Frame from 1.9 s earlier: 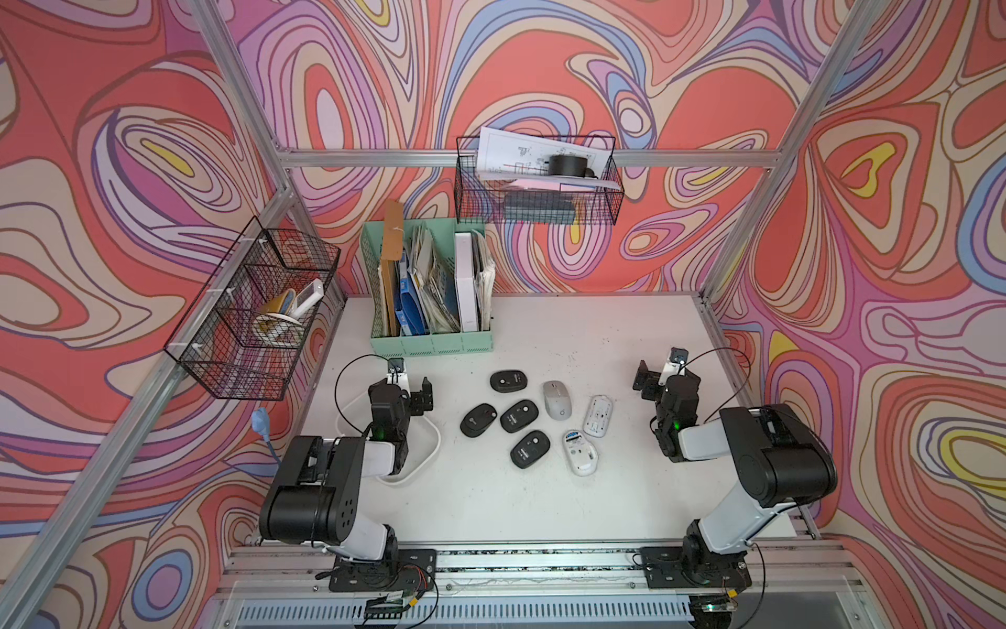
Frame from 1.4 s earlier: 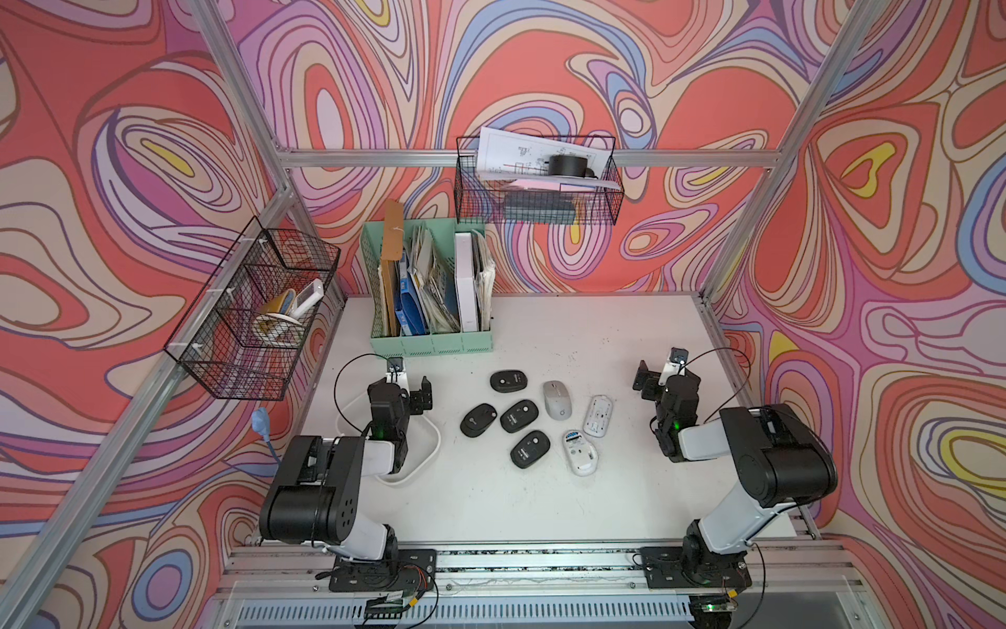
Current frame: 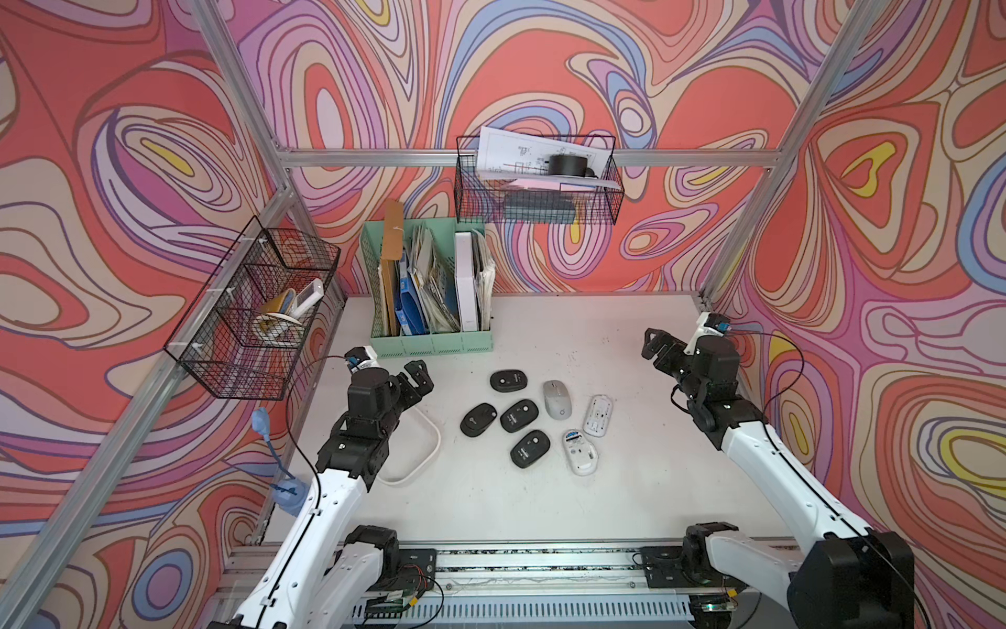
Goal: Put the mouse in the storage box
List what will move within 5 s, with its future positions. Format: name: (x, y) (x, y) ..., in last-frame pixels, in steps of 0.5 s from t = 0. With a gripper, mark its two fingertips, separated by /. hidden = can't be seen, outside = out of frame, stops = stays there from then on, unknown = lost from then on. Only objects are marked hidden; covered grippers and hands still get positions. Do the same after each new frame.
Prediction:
grey mouse: (556, 399) (556, 399) (556, 399) (556, 399) (556, 399) (556, 399) (533, 398) (492, 404) (418, 438) (425, 447) (439, 443)
white storage box: (388, 432) (388, 432) (388, 432) (388, 432) (388, 432) (388, 432) (388, 432) (388, 432) (388, 432) (399, 433) (411, 432)
robot's left gripper: (390, 385)/(424, 364) (455, 383)/(494, 376) (516, 400)/(556, 409) (545, 395)/(581, 405) (540, 400)/(575, 409) (544, 399)/(572, 405) (536, 398)/(560, 403) (480, 401)/(508, 403) (399, 437)/(427, 427) (405, 458)/(431, 446) (436, 442)/(459, 429)
robot's right gripper: (649, 332)/(683, 349) (650, 350)/(686, 369) (651, 358)/(687, 377) (648, 365)/(684, 383) (643, 368)/(677, 385) (639, 369)/(673, 385) (638, 369)/(671, 385) (634, 371)/(667, 387) stops

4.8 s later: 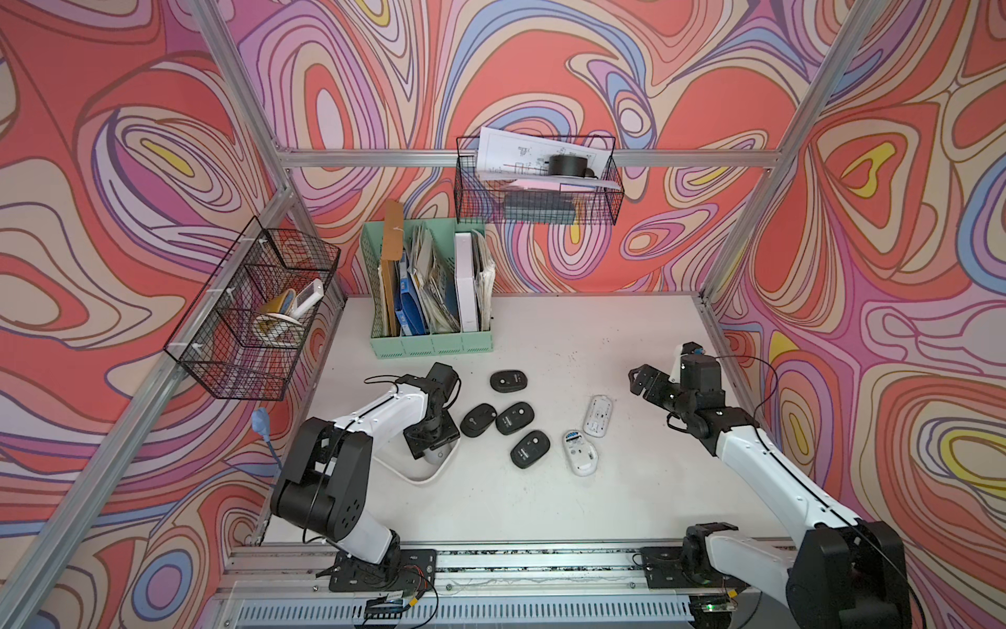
robot's left gripper: (424, 454)/(448, 441) (434, 438)/(460, 425) (425, 424)/(460, 410) (484, 415)/(520, 423) (499, 420)/(529, 434) (500, 416)/(526, 426) (500, 419)/(526, 428) (507, 415)/(534, 419) (508, 414)/(532, 417) (514, 416)/(534, 417) (511, 419)/(522, 421)
robot's right gripper: (631, 374)/(664, 390) (625, 372)/(658, 387) (618, 371)/(651, 384) (615, 375)/(649, 387) stops

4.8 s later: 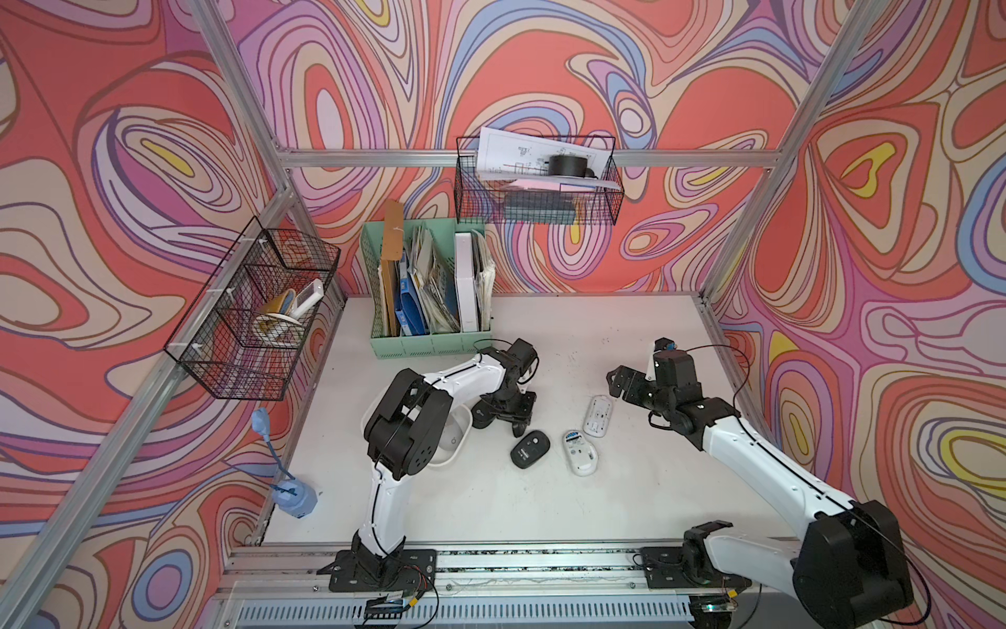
black mouse: (522, 415) (505, 392) (435, 403) (412, 417) (412, 425) (410, 430) (407, 430) (404, 427) (409, 425) stops
robot's left gripper: (517, 422)/(529, 423) (497, 394)/(510, 397) (420, 405)/(434, 404) (400, 420)/(413, 418) (401, 427)/(414, 425) (398, 431)/(417, 428) (402, 427)/(420, 424) (394, 418)/(407, 417) (396, 417)/(413, 416) (399, 417)/(423, 414) (430, 409)/(465, 409)

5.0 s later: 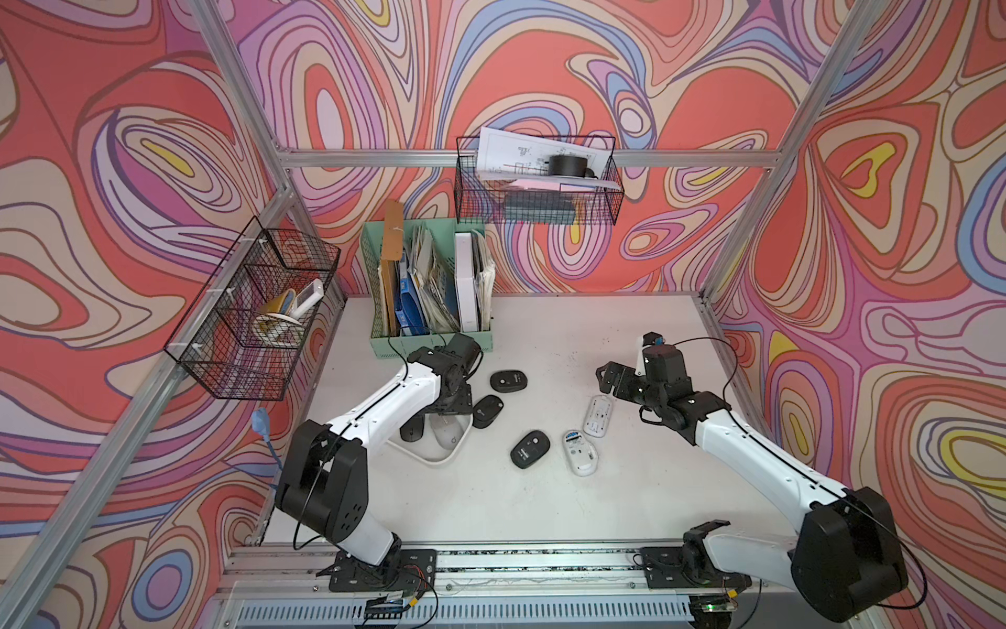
black mouse: (530, 448) (530, 448) (530, 448) (530, 448) (531, 451) (533, 451) (524, 443) (482, 415) (434, 405) (401, 408) (403, 412)
robot's left gripper: (424, 409)/(459, 407) (482, 434)/(516, 447) (493, 445)/(526, 460) (500, 442)/(532, 456) (512, 444)/(540, 456) (524, 451)/(540, 458) (519, 446)/(530, 450) (493, 413)/(505, 416) (426, 405)/(440, 405) (385, 413)/(398, 411) (386, 414)/(398, 413)
robot's right gripper: (599, 372)/(632, 382) (602, 375)/(636, 385) (596, 381)/(630, 388) (584, 392)/(618, 397) stops

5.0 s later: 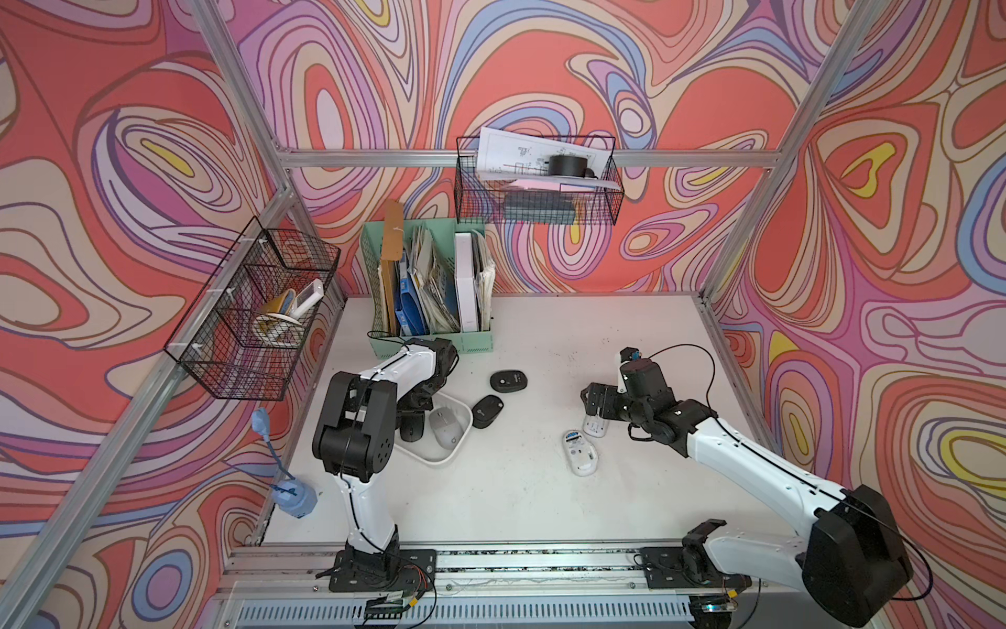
black mouse: (404, 412) (423, 420) (440, 417) stops
robot's left gripper: (386, 414)/(398, 414) (388, 420)/(407, 420) (400, 418)/(423, 417) (402, 406)/(435, 399) (380, 399)/(422, 380) (369, 404)/(413, 384) (369, 405)/(412, 386) (369, 407)/(413, 388) (370, 406)/(413, 387) (365, 405)/(409, 385) (355, 406)/(399, 383)
robot's right gripper: (583, 394)/(618, 399) (583, 394)/(618, 399) (583, 394)/(618, 399) (578, 393)/(613, 397) (509, 392)/(546, 393) (492, 398)/(528, 404) (483, 394)/(517, 402) (489, 403)/(516, 409) (498, 407)/(521, 412) (496, 394)/(520, 397) (458, 389)/(484, 388)

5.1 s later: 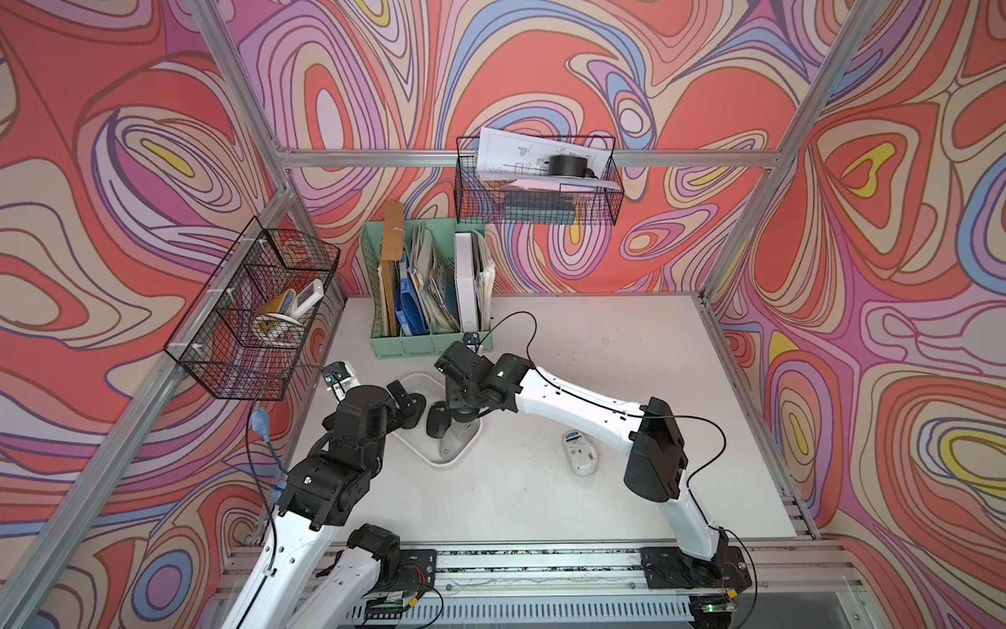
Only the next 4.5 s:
black mouse: (465, 407) (445, 428) (436, 435) (427, 439) stops
robot's left gripper: (354, 406)/(398, 383) (347, 408)/(391, 383) (345, 410)/(389, 385) (345, 411)/(389, 386) (346, 411)/(390, 386) (369, 406)/(411, 385) (380, 404)/(422, 386) (389, 403)/(430, 385) stops
robot's right gripper: (451, 391)/(476, 390) (426, 421)/(451, 415) (422, 430)/(445, 422) (419, 431)/(446, 421) (465, 401)/(495, 395) (547, 410)/(578, 411) (572, 436)/(602, 442) (572, 446)/(599, 455) (571, 450)/(594, 458) (570, 447)/(584, 452)

